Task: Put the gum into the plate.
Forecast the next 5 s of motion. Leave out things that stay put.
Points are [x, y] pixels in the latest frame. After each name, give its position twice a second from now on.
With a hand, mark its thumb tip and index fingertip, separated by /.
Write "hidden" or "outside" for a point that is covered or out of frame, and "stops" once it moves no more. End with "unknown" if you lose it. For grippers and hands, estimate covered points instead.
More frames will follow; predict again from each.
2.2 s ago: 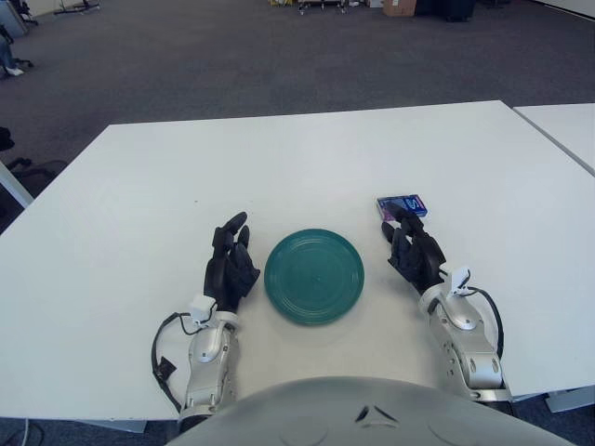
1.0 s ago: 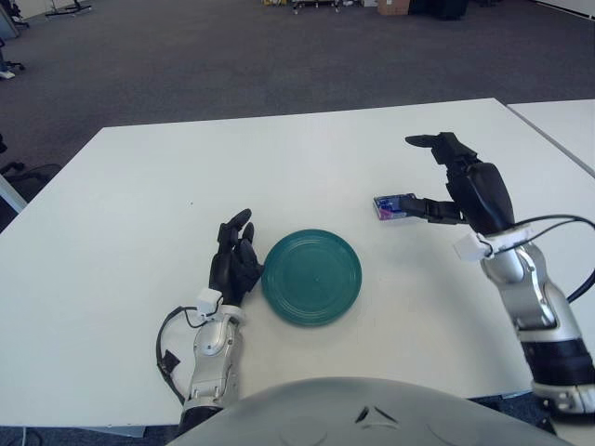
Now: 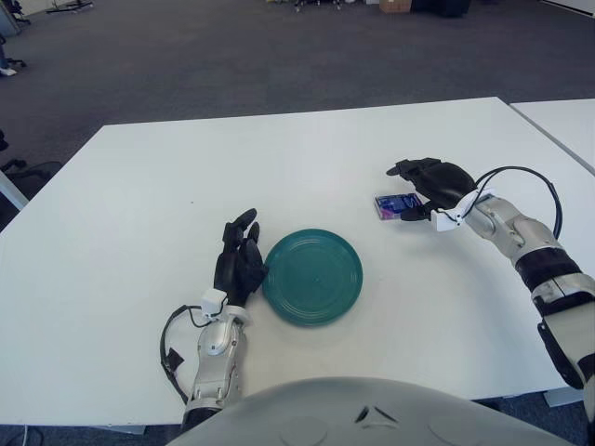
blue and purple gum pack: [401, 207] [400, 203] [399, 198] [399, 194] [398, 191] [399, 191] [402, 195] [402, 198] [399, 199] [394, 193] [385, 158]
left robot hand: [250, 240]/[255, 210] [250, 239]/[254, 210] [249, 239]/[254, 209] [249, 238]/[254, 209] [250, 236]/[254, 208] [250, 234]/[254, 207] [248, 233]/[252, 207] [244, 234]/[248, 208] [237, 235]/[241, 209] stops
right robot hand: [401, 216]/[387, 173] [400, 220]/[385, 178] [399, 224]/[383, 183] [398, 227]/[382, 186] [396, 223]/[381, 184] [393, 219]/[381, 184] [387, 217]/[383, 185] [380, 216]/[383, 188] [372, 216]/[380, 193] [367, 209]/[375, 187] [359, 175]/[363, 151]

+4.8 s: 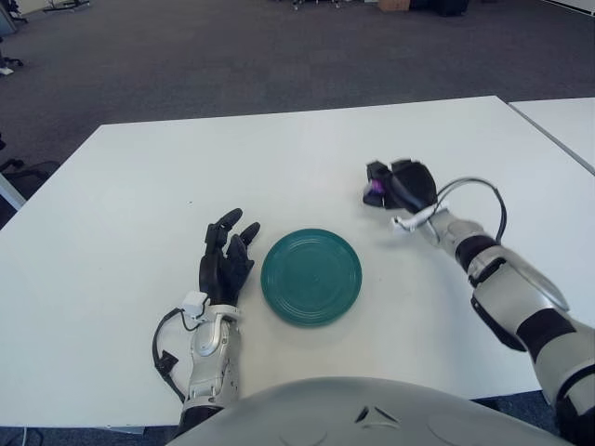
blue and purple gum pack: [389, 184] [370, 159] [346, 202] [332, 256] [325, 266] [317, 267] stops
left robot hand: [236, 236]/[240, 210] [237, 235]/[242, 209] [237, 235]/[241, 210] [238, 236]/[243, 211] [238, 236]/[242, 211] [236, 234]/[238, 210] [226, 236]/[227, 210] [215, 241]/[216, 211] [216, 242]/[216, 210] [219, 243]/[219, 209] [228, 244]/[226, 207]
right robot hand: [363, 199]/[370, 177] [348, 182]/[346, 154] [334, 229]/[317, 199] [335, 280]/[298, 252] [332, 287]/[292, 261] [322, 292]/[283, 261] [320, 293]/[279, 255] [329, 291]/[278, 247] [324, 270]/[278, 211] [337, 230]/[313, 171] [363, 201]/[348, 163]

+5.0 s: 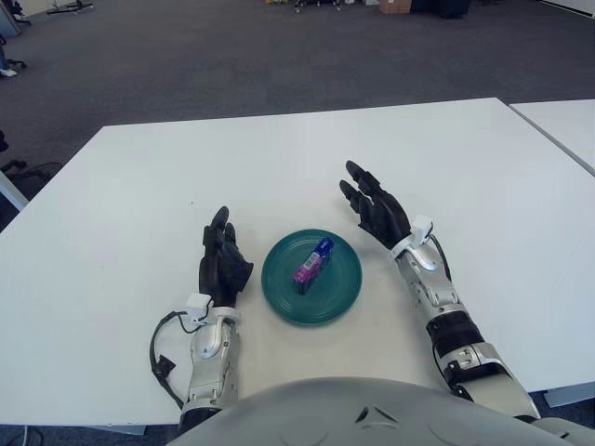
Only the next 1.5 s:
right robot hand: [363, 201]/[348, 163] [388, 198]/[379, 165] [391, 207]/[387, 172] [380, 213]/[376, 175]

